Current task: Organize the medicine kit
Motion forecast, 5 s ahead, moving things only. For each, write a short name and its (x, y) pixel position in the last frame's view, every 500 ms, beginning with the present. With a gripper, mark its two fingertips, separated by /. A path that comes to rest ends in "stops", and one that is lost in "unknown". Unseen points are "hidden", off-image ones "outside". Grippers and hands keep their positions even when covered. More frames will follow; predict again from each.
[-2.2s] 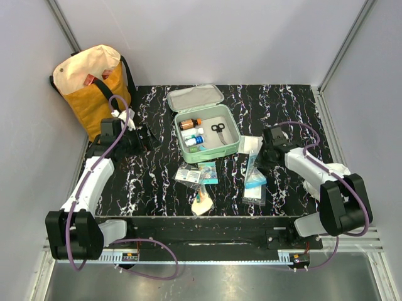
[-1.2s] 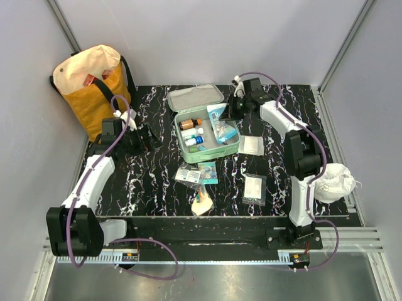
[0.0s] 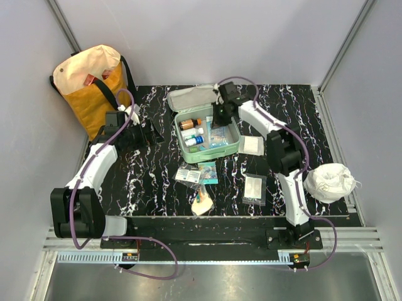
robot's left gripper: (147, 144)/(164, 140) (149, 144)/(165, 140) (152, 142)/(169, 137) (157, 141)/(174, 136) (149, 128)/(168, 126) (139, 114)/(156, 106) (148, 124)/(165, 118) (149, 123)/(167, 118) stops
robot's right gripper: (213, 128)/(213, 128) (221, 131)/(222, 131) (217, 121)/(218, 121) (215, 125)/(217, 125) (214, 118)/(229, 117) (244, 126)/(263, 131) (254, 148)/(270, 160) (253, 173)/(267, 185) (253, 180)/(263, 188) (252, 141)/(267, 149) (245, 145)/(263, 147)

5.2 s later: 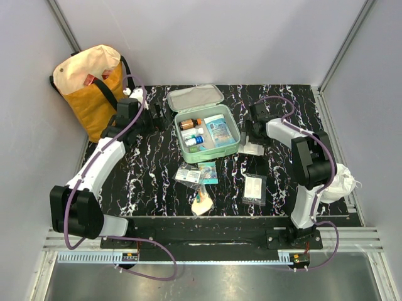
white gauze packet: (251, 145) (251, 145) (254, 139) (254, 122) (226, 122) (221, 125) (220, 128) (218, 132) stops
robot's left gripper: (149, 126)/(168, 122) (147, 129)/(166, 126) (146, 132)/(166, 129) (146, 132)/(166, 128) (146, 132)/(166, 129) (146, 133)/(165, 130) (145, 134)/(165, 131) (143, 139)/(163, 136) stops
robot's right gripper: (245, 144)/(262, 146) (246, 145)/(259, 146) (250, 140)/(262, 141) (251, 123)/(263, 124) (223, 120)/(234, 119) (216, 130)/(226, 126) (215, 130)/(228, 125) (218, 130)/(233, 128) (212, 161)/(225, 158) (211, 172)/(223, 171) (212, 171)/(220, 171)

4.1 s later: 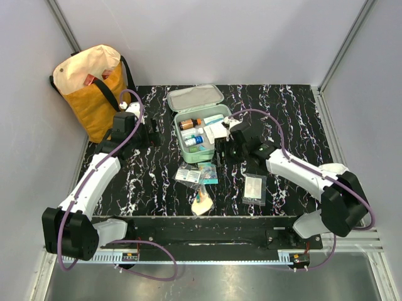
small teal packet: (208, 173) (208, 173) (208, 173) (208, 173) (209, 173) (210, 173) (215, 174) (221, 176) (223, 177) stops
robot's right gripper: (212, 162)/(225, 159) (211, 172)/(222, 171) (212, 171)/(220, 170) (224, 171)/(231, 170) (207, 168)/(218, 167) (202, 169)/(215, 167) (215, 170)/(229, 168) (209, 174)/(226, 169) (210, 176)/(226, 168) (212, 173)/(223, 169) (217, 175)/(226, 171)

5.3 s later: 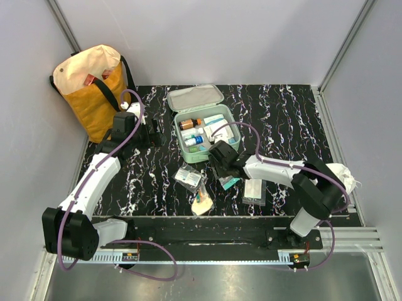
small teal packet: (227, 177) (227, 181) (227, 181) (227, 180) (226, 163) (223, 135) (221, 134) (222, 136) stops
robot's left gripper: (145, 140)/(165, 138) (145, 142)/(165, 139) (145, 142)/(165, 139) (145, 142)/(165, 139) (145, 142)/(165, 139) (145, 142)/(165, 139) (145, 142)/(165, 140) (146, 143)/(165, 140) (155, 144)/(175, 146) (205, 180)/(217, 196) (202, 191)/(210, 203)
robot's right gripper: (217, 173)/(226, 169) (214, 177)/(229, 171) (215, 180)/(231, 173) (218, 180)/(229, 175) (215, 160)/(226, 156) (218, 128)/(230, 125) (213, 130)/(224, 126) (214, 134)/(229, 129) (222, 136)/(240, 134) (247, 143)/(265, 148) (249, 142)/(266, 148)

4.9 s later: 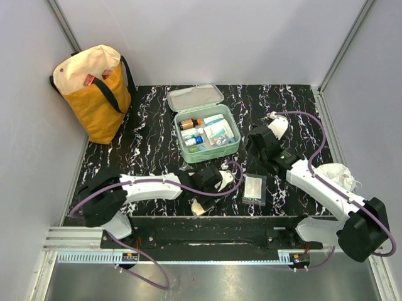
blue and white plastic pouch: (219, 130) (219, 130) (219, 130) (219, 130) (219, 130) (219, 131) (224, 137) (225, 140) stops
white gauze packet: (219, 132) (219, 132) (218, 132) (218, 132) (219, 132) (219, 132) (223, 139) (224, 142) (225, 142) stops
small teal packet: (220, 137) (220, 137) (220, 137) (220, 137) (220, 137) (221, 138) (224, 144) (225, 147) stops
clear bag of white sachets: (190, 177) (190, 177) hidden hidden hidden (145, 179) stops
clear bag with cream gloves: (201, 201) (200, 194) (194, 186) (184, 182) (170, 179) (161, 179) stops
mint green medicine case: (203, 124) (203, 124) (203, 124) (203, 124) (203, 124) (204, 124) (209, 127) (212, 129) (212, 130) stops
brown bottle with orange cap: (190, 124) (190, 124) (190, 124) (190, 124) (190, 124) (190, 124) (196, 126) (199, 127) stops
white bottle with green label: (192, 133) (192, 133) (192, 133) (192, 133) (192, 133) (192, 133) (197, 135) (198, 137) stops
robot's left gripper: (203, 192)/(211, 203) (201, 181)/(210, 191) (194, 176)/(205, 184) (178, 174)/(192, 176) (161, 173)/(177, 170) (153, 170)/(172, 167) (160, 150)/(180, 149) (170, 124)/(186, 120) (171, 138)/(186, 133) (168, 142)/(185, 139) (167, 145)/(184, 143)
robot's right gripper: (249, 142)/(266, 148) (248, 143)/(265, 149) (245, 147)/(263, 152) (232, 142)/(249, 147) (236, 141)/(249, 145) (235, 143)/(244, 146) (236, 151)/(243, 153) (235, 155)/(247, 158) (237, 127)/(252, 131) (240, 134)/(246, 134) (241, 137)/(243, 136)

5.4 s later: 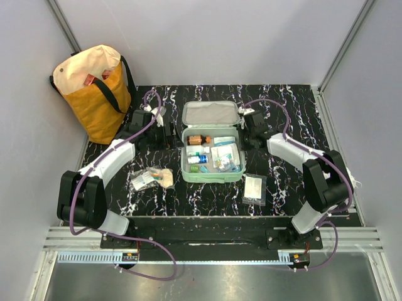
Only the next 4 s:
brown bottle with orange cap: (199, 140) (196, 149) (195, 148) (195, 148) (196, 148) (194, 149) stops
white bottle with green label: (198, 150) (196, 159) stops
white bottle with blue label: (197, 159) (196, 168) stops
robot's left gripper: (166, 147)/(183, 145) (166, 146)/(182, 144) (164, 145)/(181, 143) (167, 150)/(183, 147) (172, 150)/(187, 147) (175, 151)/(191, 148) (166, 135)/(183, 131) (170, 131)/(181, 123) (178, 126)/(184, 120)
robot's right gripper: (239, 147)/(241, 147) (234, 157)/(244, 155) (230, 141)/(231, 141) (212, 149)/(212, 149) (210, 149)/(210, 149) (207, 150)/(207, 150) (208, 132)/(213, 132) (223, 140)/(232, 140) (222, 142)/(239, 142)

